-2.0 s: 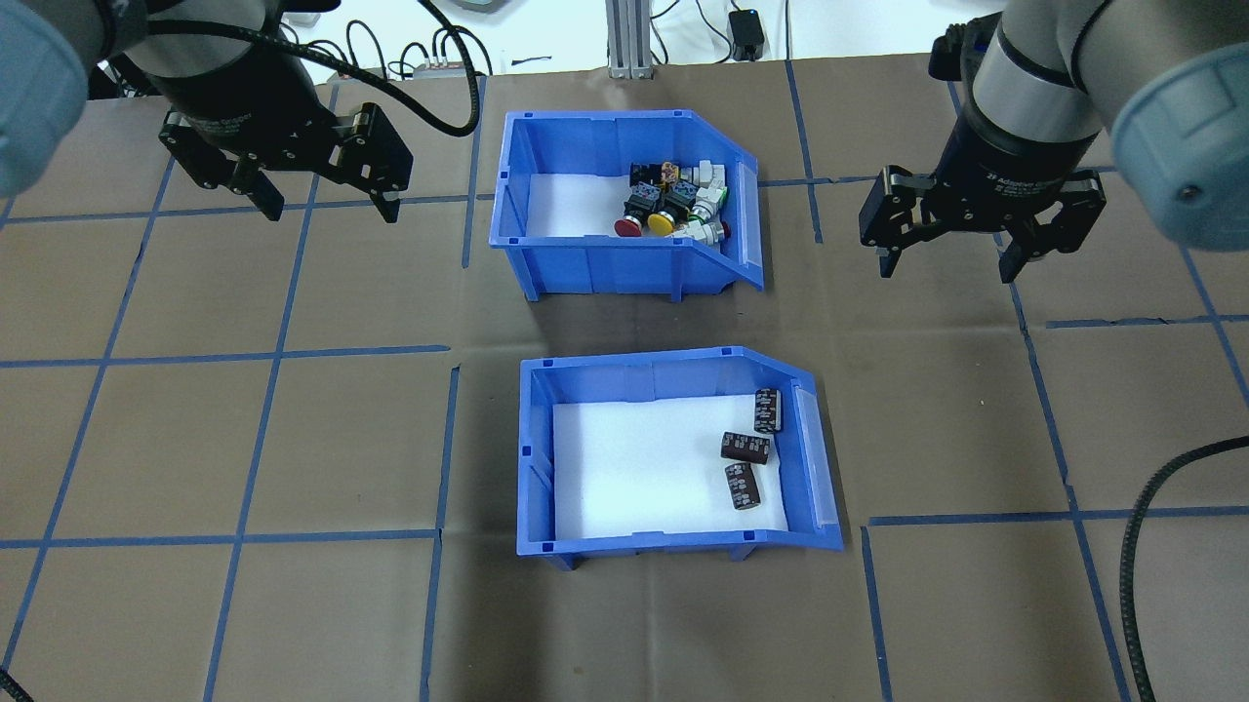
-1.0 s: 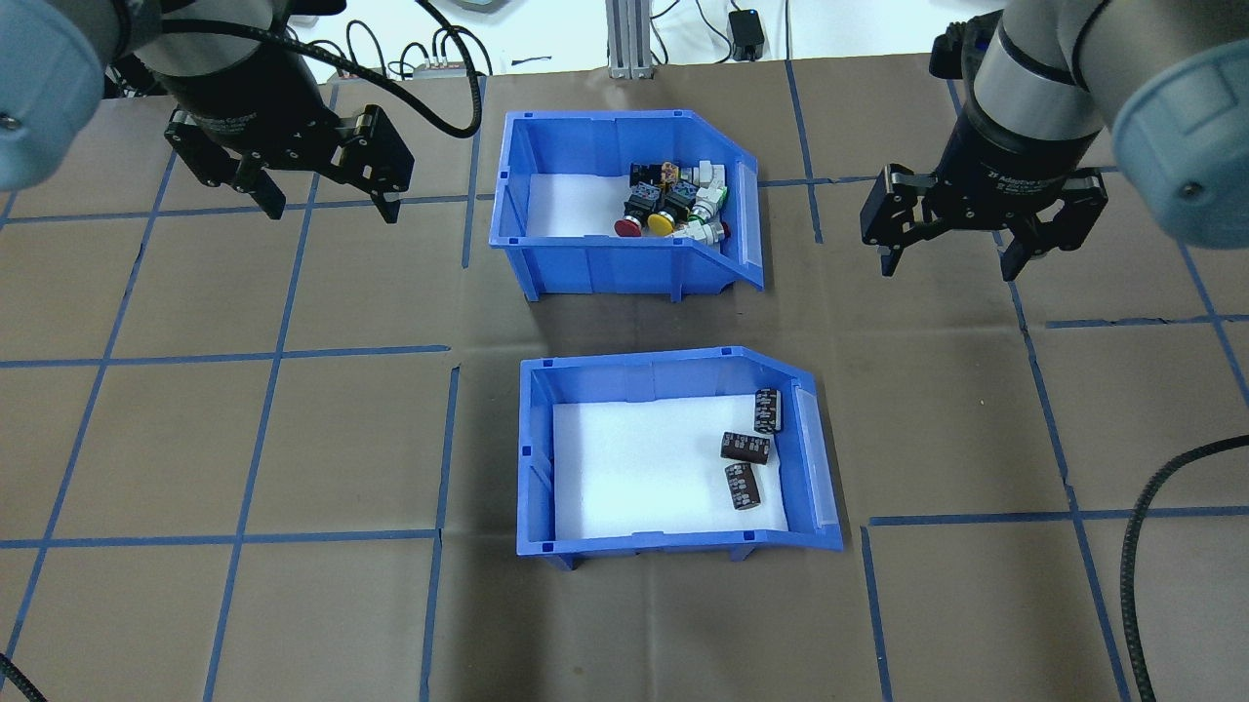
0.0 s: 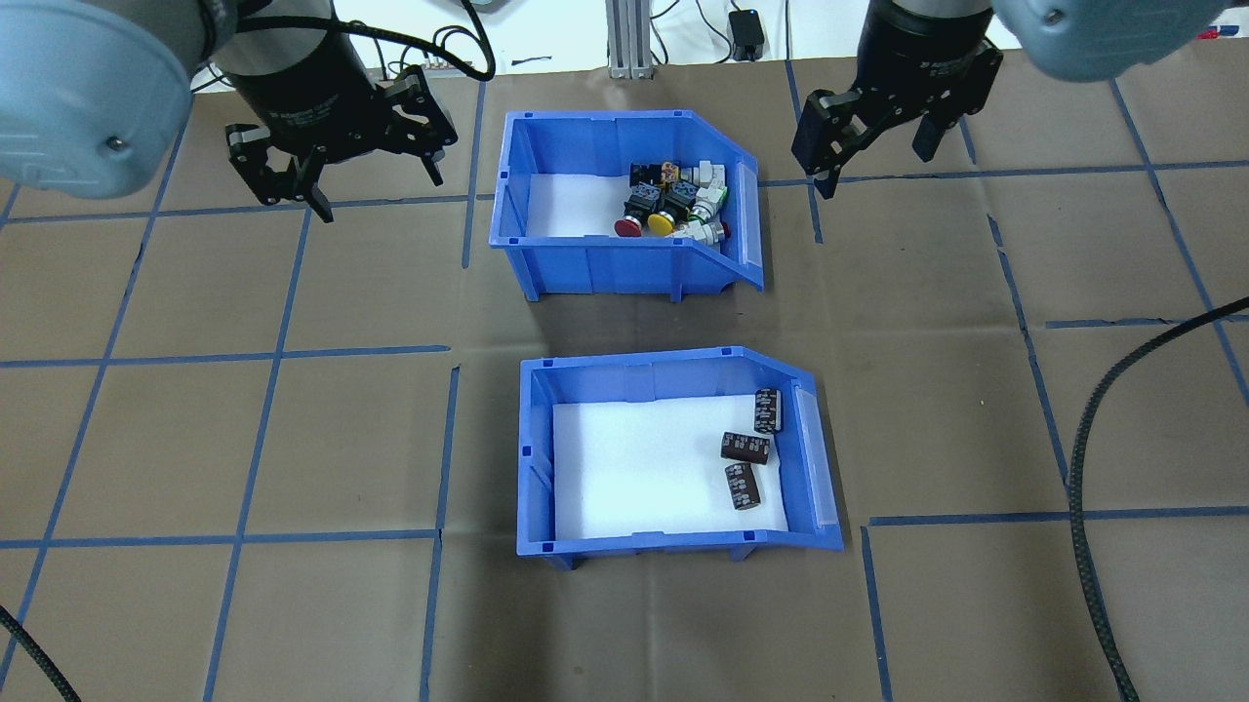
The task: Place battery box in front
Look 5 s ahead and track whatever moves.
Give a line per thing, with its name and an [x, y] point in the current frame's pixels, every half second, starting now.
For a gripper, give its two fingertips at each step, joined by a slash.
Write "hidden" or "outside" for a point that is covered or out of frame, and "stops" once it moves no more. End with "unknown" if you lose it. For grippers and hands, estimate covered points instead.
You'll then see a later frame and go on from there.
blue bin with push buttons: [626, 203] [626, 203] [626, 203] [626, 203] [626, 203] [626, 203] [626, 203] [613, 194] [677, 139] [823, 98] [964, 107]
blue bin with black batteries: [675, 454] [675, 454] [675, 454] [675, 454] [675, 454] [675, 454] [675, 454] [675, 454] [697, 438] [639, 402] [550, 355]
robot's left gripper: [334, 213]/[434, 179] [430, 320]/[504, 253] [536, 447]/[580, 363] [608, 507]/[625, 419] [653, 550]/[651, 461] [664, 578]/[661, 490] [653, 591]/[651, 524] [639, 574]/[639, 555] [663, 538]/[663, 538] [618, 489]/[618, 489] [514, 439]/[514, 439]
robot's right gripper: [824, 190]/[916, 157] [744, 212]/[796, 150] [698, 210]/[724, 139] [662, 216]/[672, 147] [597, 259]/[600, 193] [588, 277]/[590, 216] [597, 250]/[597, 240] [602, 233]/[602, 233] [658, 180]/[658, 180] [811, 128]/[811, 128] [970, 145]/[970, 145]

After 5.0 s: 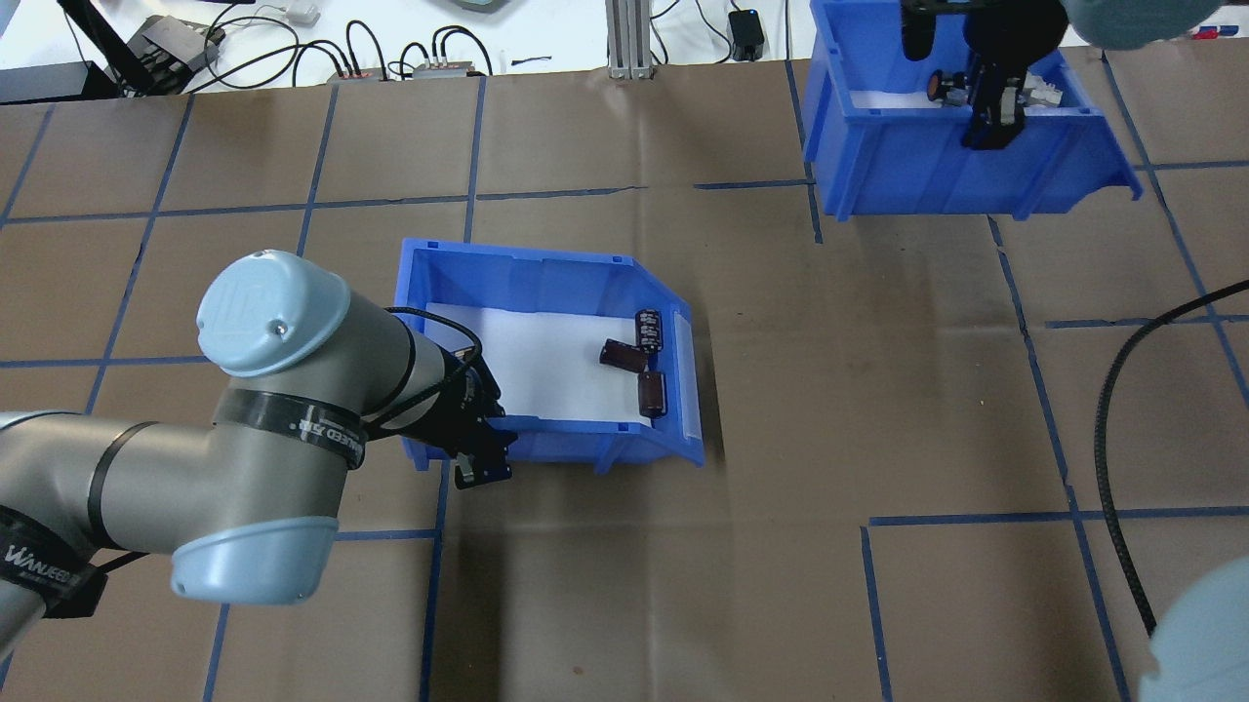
blue bin with push buttons: [964, 107] [1024, 175] [1019, 242] [1010, 254] [1014, 259] [1021, 264] [1015, 282] [979, 336] [896, 369] [836, 406] [775, 426]
blue bin with black batteries: [550, 355] [532, 266] [566, 201] [617, 174] [643, 178] [654, 193] stops
robot's left gripper: [514, 439]/[514, 439] [495, 341]/[495, 341] [533, 269]/[533, 269] [588, 235]/[588, 233] [620, 259]/[612, 200] [621, 260]/[616, 197] [555, 245]/[560, 175] [405, 275]/[455, 202] [282, 307]/[384, 269] [262, 296]/[369, 297] [260, 316]/[368, 319]
robot's right gripper: [970, 145]/[970, 145] [1034, 226]/[1034, 226] [1031, 301]/[1031, 301] [1030, 316]/[1030, 316] [1036, 321]/[1036, 321] [1044, 325]/[1044, 325] [1041, 339]/[1041, 339] [995, 405]/[995, 405] [896, 444]/[896, 444] [827, 490]/[827, 490] [761, 514]/[761, 514]

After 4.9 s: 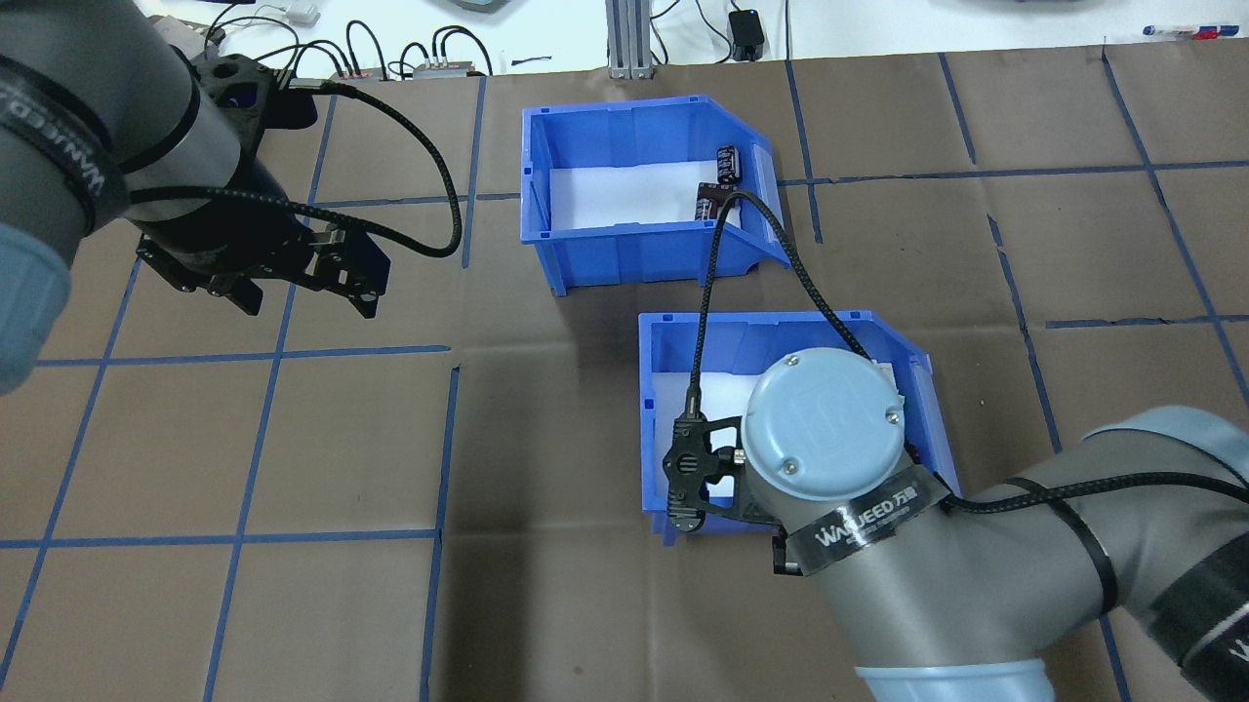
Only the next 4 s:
blue bin with push buttons: [796, 423] [732, 432] [720, 425] [715, 436] stops
robot's left gripper: [261, 306]/[368, 309] [263, 326]/[369, 331] [261, 297]/[366, 306] [262, 297]/[366, 306] [270, 301]/[373, 308] [273, 302]/[376, 309] [283, 294]/[384, 298] [287, 280]/[387, 283] [286, 278]/[387, 281]
robot's right gripper: [781, 510]/[781, 510] [715, 523]/[715, 522] [706, 543]/[706, 491] [705, 559]/[707, 467] [731, 489]/[742, 395] [822, 375]/[872, 303] [873, 263]/[962, 235] [880, 238]/[985, 242] [877, 253]/[982, 260]

